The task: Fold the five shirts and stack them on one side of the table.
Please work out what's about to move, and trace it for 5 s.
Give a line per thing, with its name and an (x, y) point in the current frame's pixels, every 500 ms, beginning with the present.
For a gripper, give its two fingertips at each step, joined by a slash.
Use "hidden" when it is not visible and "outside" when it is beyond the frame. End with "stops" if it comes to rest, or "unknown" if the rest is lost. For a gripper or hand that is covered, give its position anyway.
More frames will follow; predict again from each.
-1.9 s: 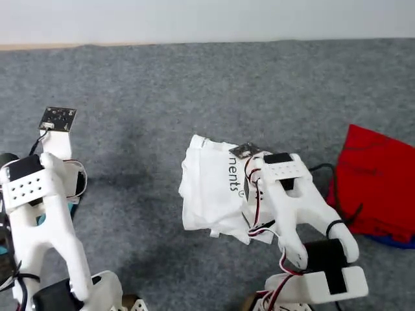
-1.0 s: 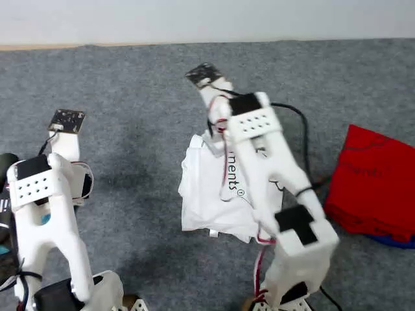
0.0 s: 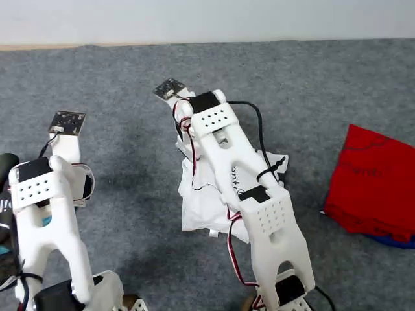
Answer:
white printed shirt: (232, 190) (228, 187) (223, 183) (219, 180) (219, 179) (218, 175) (217, 173) stops
right gripper: (191, 146)/(200, 140) (188, 143)/(197, 137) (186, 140)/(194, 135) (184, 136)/(191, 132) (181, 141)/(190, 134) (186, 128)/(192, 125) (190, 121)/(197, 117) (195, 117)/(208, 110) (212, 130)/(227, 125) (231, 146)/(248, 145) (241, 188)/(255, 187)

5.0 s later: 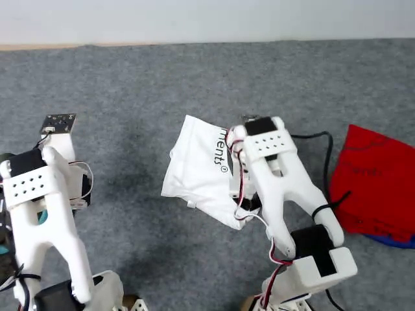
white printed shirt: (218, 172) (219, 174) (219, 174) (219, 174) (217, 174) (236, 174) (262, 158) (267, 148) (267, 148) (267, 148) (267, 144)
right gripper: (241, 188)/(255, 187) (245, 200)/(258, 199) (243, 172)/(259, 173) (230, 159)/(251, 166) (224, 164)/(240, 169) (251, 160)/(260, 162) (277, 134)/(281, 130) (279, 128)/(288, 118) (280, 118)/(298, 119) (263, 123)/(288, 133) (265, 131)/(282, 140)

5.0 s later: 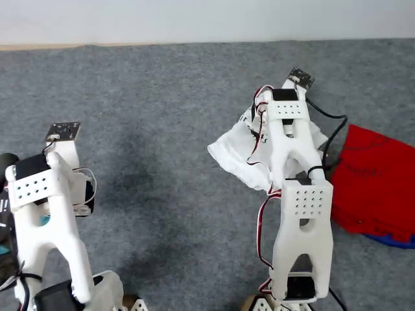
white printed shirt: (267, 144) (266, 139) (295, 134) (349, 146) (367, 161) (372, 172) (372, 173) (373, 176) (375, 178) stops
right gripper: (265, 131)/(282, 140) (276, 133)/(283, 136) (301, 107)/(308, 110) (353, 114)/(360, 117) (386, 134)/(393, 138) (396, 150)/(403, 155) (394, 144)/(409, 154) (386, 176)/(401, 188) (402, 174)/(413, 185) (403, 181)/(414, 192) (391, 178)/(401, 187)

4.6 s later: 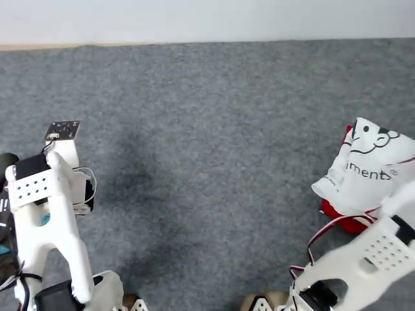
right gripper: (403, 183)/(414, 193) (387, 177)/(398, 186) (371, 171)/(382, 178) (355, 166)/(366, 171) (349, 168)/(359, 173) (342, 171)/(351, 175) (341, 172)/(350, 176) (339, 172)/(348, 176) (336, 166)/(346, 170) (333, 161)/(342, 165) (327, 160)/(336, 164)

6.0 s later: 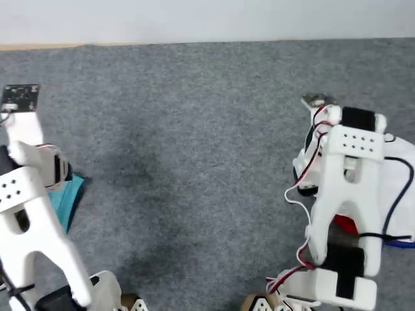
teal shirt: (40, 207) (40, 207) (35, 200) (44, 143) (45, 129) (4, 213) (2, 220) (2, 222) (4, 182) (62, 119) (141, 136)
black printed shirt: (13, 198) (13, 198) (9, 195) (32, 166) (55, 177) (26, 249) hidden hidden hidden hidden hidden
dark olive shirt: (6, 224) (6, 224) (6, 224) hidden (60, 190) (25, 226) (23, 230) (23, 230) (22, 232) (21, 236) (19, 238)
left gripper: (57, 172)/(38, 172) (35, 194)/(6, 191) (23, 207)/(5, 206) outside (12, 68)/(5, 70) outside outside outside outside outside (95, 107)/(88, 107)
right gripper: (307, 172)/(316, 174) (302, 194)/(311, 197) (302, 194)/(311, 197) (302, 194)/(311, 197) (302, 194)/(311, 197) (302, 194)/(311, 197) (302, 197)/(311, 200) (300, 203)/(309, 206) (300, 203)/(309, 206) (300, 203)/(309, 206) (294, 201)/(304, 203)

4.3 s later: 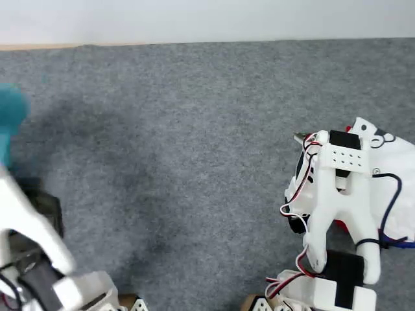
teal shirt: (6, 123) (146, 113) (133, 171) (124, 172) (114, 173) (113, 170) (124, 161) (135, 152) (150, 150) (172, 160) (193, 170)
left gripper: outside (99, 70)/(92, 70) (91, 163)/(83, 162) (70, 166)/(62, 165) (49, 168)/(42, 168) (38, 167)/(28, 167) (39, 162)/(26, 162) (41, 156)/(24, 156) (56, 151)/(36, 150) (90, 148)/(70, 144) (124, 144)/(103, 138)
right gripper: (300, 203)/(309, 206) (300, 203)/(309, 206) (285, 198)/(296, 200) (227, 194)/(240, 190) (168, 190)/(184, 181) (140, 177)/(156, 165) (156, 149)/(168, 140) (173, 122)/(181, 115) (193, 109)/(198, 104) (217, 120)/(222, 115) (241, 131)/(246, 125)

